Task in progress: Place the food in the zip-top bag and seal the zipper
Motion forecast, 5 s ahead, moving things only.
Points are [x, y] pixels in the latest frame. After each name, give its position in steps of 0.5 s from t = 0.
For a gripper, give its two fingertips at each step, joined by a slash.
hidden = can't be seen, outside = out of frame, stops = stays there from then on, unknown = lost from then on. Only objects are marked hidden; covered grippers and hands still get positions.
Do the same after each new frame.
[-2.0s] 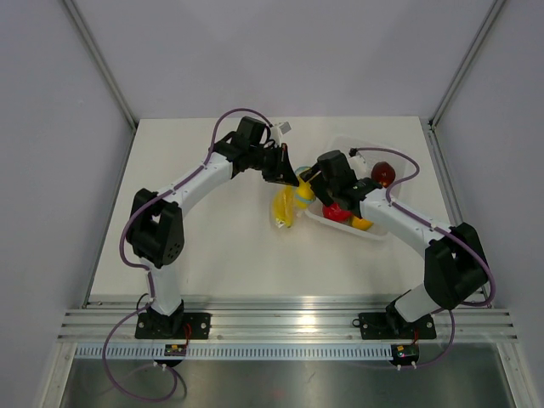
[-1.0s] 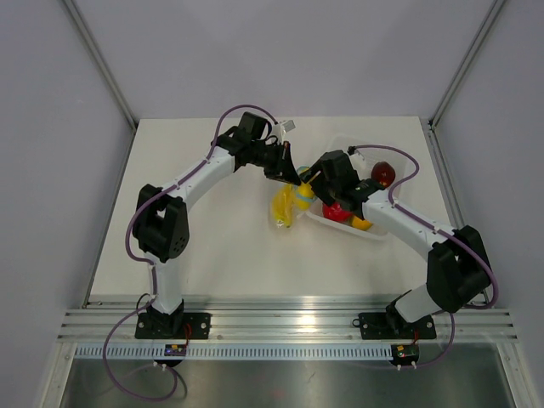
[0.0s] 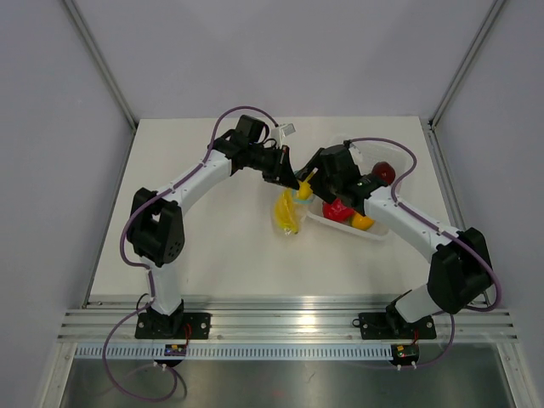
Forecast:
clear zip-top bag with blue zipper: [291, 204] [291, 203] [291, 203] [291, 202] [282, 172] [264, 197] [275, 188] [278, 186] [280, 185] stops
yellow banana bunch: [286, 212] [286, 211] [286, 210] [286, 209] [285, 184] [258, 207] [274, 199] [279, 197] [284, 195] [289, 194] [290, 194]
yellow lemon: [303, 190] [302, 191] [301, 191] [300, 191] [282, 168] [264, 200] [276, 189] [279, 189] [282, 189] stops
robot's left gripper: [300, 187]/[300, 187] [300, 187]/[300, 187] [300, 187]/[300, 187] [300, 186]/[300, 186] [273, 167]/[273, 167] [265, 177]/[265, 177] [265, 179]/[265, 179] [268, 160]/[268, 160] [247, 166]/[268, 166] [250, 171]/[266, 172] [263, 175]/[263, 175]
robot's right gripper: [297, 175]/[314, 190] [298, 175]/[317, 190] [309, 184]/[320, 192] [309, 192]/[309, 192] [283, 164]/[283, 164] [289, 182]/[289, 182] [293, 185]/[293, 185] [297, 172]/[297, 172] [294, 178]/[294, 178] [294, 179]/[294, 179] [296, 180]/[313, 185]

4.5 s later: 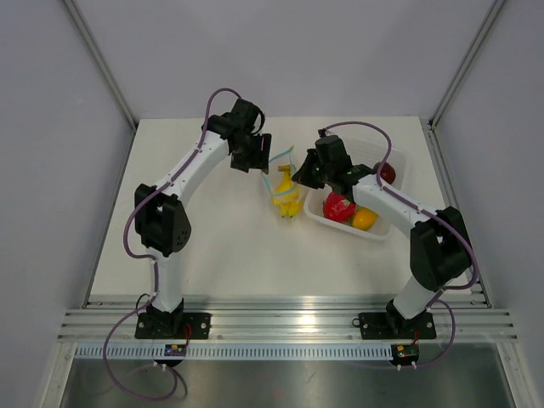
yellow banana bunch: [289, 194] [290, 194] [290, 196] [288, 196] [287, 196] [286, 196] [278, 198] stops
dark red apple: [383, 173] [383, 173] hidden [382, 175] [381, 175] [380, 174] [379, 164] [361, 159] [348, 161] [348, 168] [346, 172]
robot's left gripper: [250, 170]/[267, 171] [262, 174]/[262, 174] [269, 171]/[269, 171] [271, 170]/[271, 170] [271, 170]/[271, 170] [271, 170]/[271, 170] [271, 169]/[271, 169] [272, 169]/[272, 169] stops
robot's right gripper: [294, 178]/[294, 178] [294, 181]/[310, 185] [350, 171]/[367, 180] [373, 185]/[391, 195] [374, 164]/[396, 173] [373, 166]/[392, 174] [373, 155]/[393, 165] [352, 142]/[370, 152] [349, 161]/[356, 165] [364, 169]/[381, 178] [366, 179]/[385, 188]

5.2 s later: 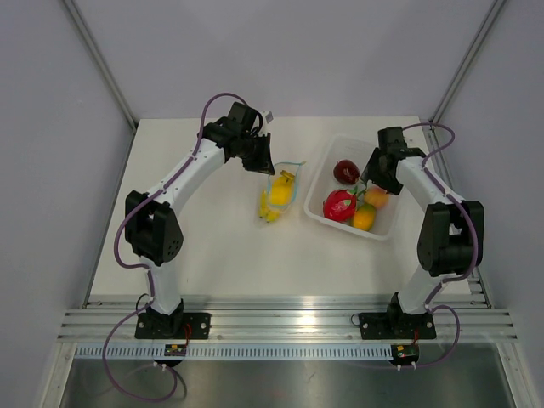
orange-pink peach: [376, 197] [375, 196] [377, 195] [378, 185] [356, 158] [294, 176] [285, 185] [285, 195] [280, 199] [276, 198] [273, 193]
robot's left gripper: [274, 172]/[274, 172] [275, 172]/[275, 172] [275, 172]/[275, 172] [275, 172]/[275, 172] [275, 172]/[275, 172] [276, 172]/[276, 172] [276, 172]/[276, 172] [277, 173]/[277, 173] [276, 176]/[276, 176] [274, 177]/[274, 177] [267, 158]/[267, 158]
robot's right gripper: [368, 182]/[388, 191] [371, 192]/[391, 201] [365, 195]/[387, 205] [368, 194]/[387, 202] [349, 154]/[370, 162] [279, 179]/[299, 181] [275, 189]/[296, 191] [279, 190]/[300, 192] [292, 194]/[304, 197] [296, 197]/[296, 197] [293, 181]/[293, 181]

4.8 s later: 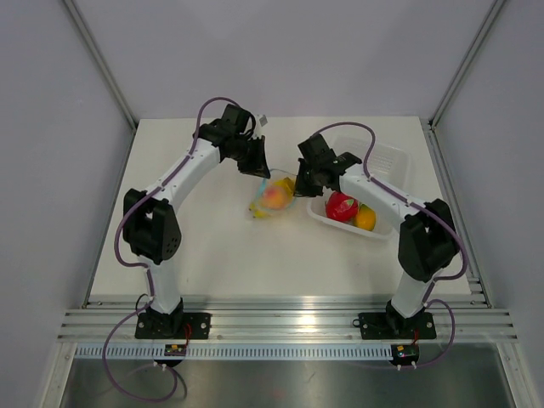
clear zip-top bag with blue zipper: [273, 195] [275, 188] [273, 183] [274, 184] [278, 186] [280, 187] [279, 184] [275, 184] stops
yellow banana bunch: [272, 201] [279, 196] [280, 192] [285, 194] [288, 197] [290, 197] [287, 195] [277, 194] [273, 193] stops
orange-pink peach: [274, 196] [273, 189] [268, 184] [267, 186] [269, 186] [270, 184] [270, 180] [269, 178] [272, 178] [272, 181] [271, 185]
robot's left gripper: [269, 175]/[269, 175] [267, 159]/[267, 159] [255, 167]/[255, 167] [251, 162]/[257, 163] [236, 179]/[257, 178] [245, 181]/[256, 178] [254, 185]/[254, 185] [248, 169]/[248, 169] [248, 171]/[248, 171] [247, 180]/[247, 180] [249, 181]/[249, 181]
robot's right gripper: [296, 194]/[296, 194] [291, 176]/[291, 176] [288, 173]/[288, 173] [289, 173]/[289, 173] [289, 174]/[289, 174] [290, 174]/[290, 174] [291, 176]/[291, 176] [293, 176]/[293, 176] [296, 175]/[296, 175] [299, 176]/[304, 178] [302, 173]/[309, 176]

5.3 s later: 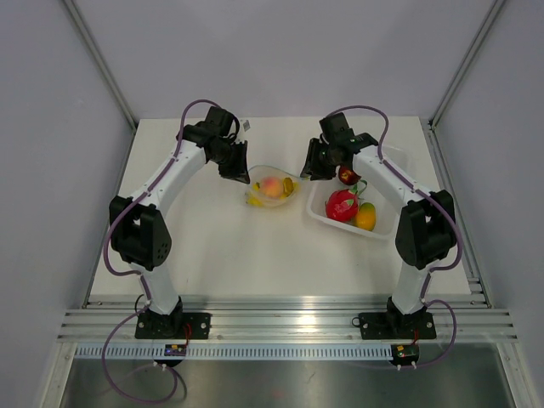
yellow banana bunch: [273, 192] [273, 191] [273, 192] [273, 192] [274, 193] [277, 194] [280, 195] [281, 196] stops
orange-pink peach: [271, 187] [269, 189] [266, 193] [265, 194] [264, 193] [262, 190] [261, 184] stops
robot's left gripper: [249, 181]/[249, 181] [246, 179]/[246, 179] [246, 178]/[246, 178] [245, 178]/[245, 178] [245, 178]/[245, 178] [245, 178]/[247, 178] [248, 151]/[264, 159] [290, 162]/[295, 179] [294, 170]/[296, 183] [293, 176]/[293, 178] [293, 175]/[294, 183]
robot's right gripper: [302, 176]/[311, 178] [308, 178]/[319, 172] [306, 193]/[314, 180] [297, 202]/[302, 189] [291, 196]/[295, 186] [291, 190]/[291, 190] stops

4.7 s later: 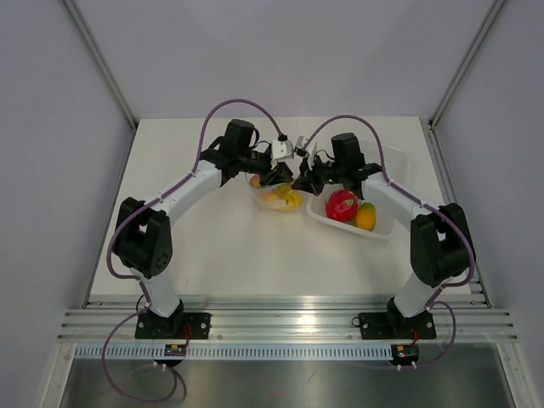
clear zip-top bag with blue zipper: [275, 190] [275, 190] [274, 191] [272, 192] [270, 194] [269, 197] [264, 199] [254, 203] [252, 204] stops
yellow banana bunch: [284, 198] [284, 198] [283, 199] [282, 199] [279, 200] [277, 204] [270, 208] [258, 213] stops
yellow lemon: [274, 195] [274, 195] [275, 195] [275, 195] [275, 194] [272, 195] [265, 199] [255, 204] stops
orange-pink peach: [260, 182] [260, 183] [261, 186] [260, 190] [260, 195] [258, 198] [249, 202] [239, 206] stops
robot's left gripper: [292, 175]/[293, 179] [293, 176]/[294, 182] [295, 183]/[295, 183] [289, 183]/[289, 183] [277, 181]/[277, 182] [265, 185]/[265, 185] [256, 188]/[256, 188] [242, 193]/[242, 194] stops
robot's right gripper: [292, 186]/[292, 186] [293, 186]/[293, 186] [293, 187]/[293, 187] [296, 186]/[296, 186] [298, 179]/[298, 179] [299, 178]/[299, 178] [298, 179]/[298, 179] [314, 172]/[314, 172] [284, 180]/[289, 169] [262, 193]/[264, 178] [254, 198]/[255, 184]

